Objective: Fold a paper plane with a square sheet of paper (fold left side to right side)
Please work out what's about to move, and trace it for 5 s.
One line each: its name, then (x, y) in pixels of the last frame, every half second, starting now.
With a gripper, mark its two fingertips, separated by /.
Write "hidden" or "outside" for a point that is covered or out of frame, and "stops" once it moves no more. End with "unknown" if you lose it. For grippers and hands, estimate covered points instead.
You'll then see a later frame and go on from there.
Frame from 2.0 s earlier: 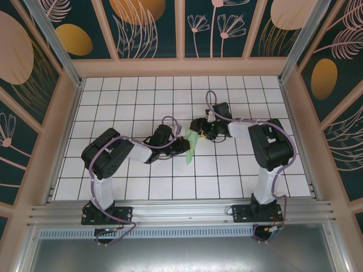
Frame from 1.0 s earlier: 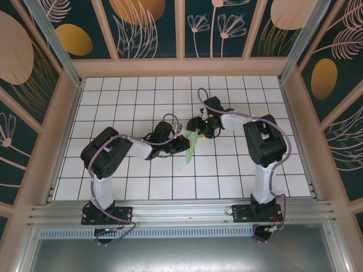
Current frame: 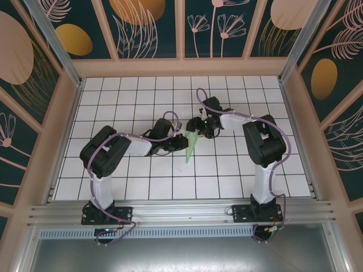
green paper plane: (191, 143) (191, 143) (191, 143) (195, 143) (195, 143) (196, 142) stops
robot's right gripper: (188, 131)/(199, 135) (188, 131)/(199, 135) (188, 130)/(199, 134) (195, 129)/(205, 134) (194, 127)/(204, 132) (199, 126)/(208, 131) (197, 128)/(207, 133) (197, 129)/(207, 133) (197, 129)/(207, 133) (196, 128)/(206, 133) (197, 126)/(207, 130)

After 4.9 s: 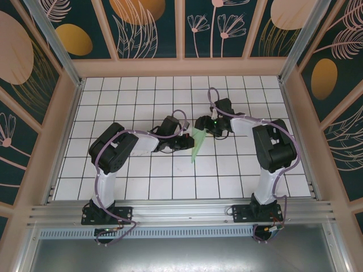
robot's left gripper: (194, 145)/(195, 145) (194, 145)/(195, 145) (194, 145)/(195, 145) (194, 145)/(195, 145) (190, 144)/(194, 143) (198, 145)/(201, 145) (198, 152)/(201, 152) (197, 154)/(200, 154) stops
robot's right gripper: (196, 127)/(207, 131) (199, 128)/(201, 129) (200, 136)/(201, 136) (201, 137)/(201, 137) (201, 137)/(201, 138) (201, 137)/(201, 137) (201, 137)/(201, 137) (201, 137)/(201, 137) (203, 131)/(203, 131) (198, 141)/(198, 141) (198, 142)/(198, 142)

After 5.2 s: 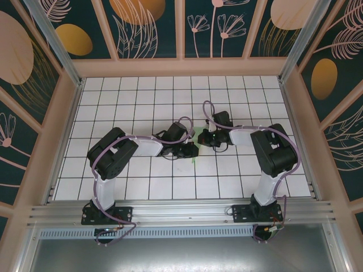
robot's right gripper: (198, 141)/(199, 141) (201, 136)/(202, 136) (205, 131)/(206, 131) (208, 126)/(209, 126) (214, 120)/(214, 120) (202, 129)/(202, 129) (200, 138)/(201, 138) stops

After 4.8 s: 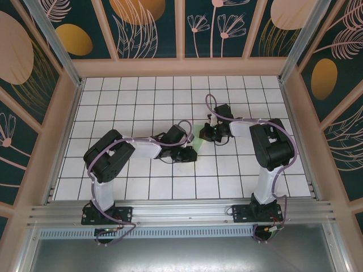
green paper plane: (199, 139) (199, 139) (199, 139) (199, 139) (199, 139) (199, 137) (198, 135) (196, 135) (190, 143) (189, 148) (189, 148)
robot's left gripper: (194, 160)/(196, 160) (194, 160)/(195, 160) (202, 149)/(203, 149) (199, 153)/(200, 153) (195, 159)/(196, 159) (191, 160)/(192, 160) (171, 125)/(180, 125) (163, 125)/(173, 123) (152, 120)/(164, 118) (151, 121)/(165, 118) (145, 123)/(164, 119)
robot's right gripper: (200, 137)/(200, 137) (200, 137)/(200, 137) (200, 137)/(200, 137) (200, 137)/(200, 137) (200, 138)/(200, 138) (199, 133)/(200, 133) (199, 124)/(209, 127) (201, 138)/(202, 138) (189, 141)/(190, 141) (196, 147)/(203, 149) (189, 150)/(197, 149)

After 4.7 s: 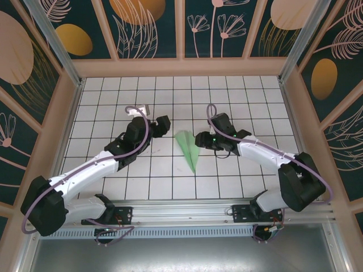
green paper plane: (189, 148) (189, 148) (188, 149) (192, 130) (196, 119) (198, 121) stops
robot's left gripper: (150, 121)/(165, 118) (144, 124)/(163, 120) (143, 124)/(162, 121) (140, 123)/(159, 121) (141, 124)/(160, 124) (144, 126)/(163, 126) (144, 124)/(164, 123) (143, 124)/(162, 123) (135, 121)/(152, 116) (100, 120)/(117, 110) (85, 134)/(105, 125)
robot's right gripper: (197, 142)/(206, 143) (188, 155)/(196, 155) (188, 158)/(192, 157) (192, 134)/(192, 134) (197, 126)/(197, 126) (198, 128)/(199, 128) (196, 129)/(200, 129) (197, 129)/(202, 129) (195, 122)/(204, 121) (227, 110)/(247, 113) (252, 125)/(271, 132)

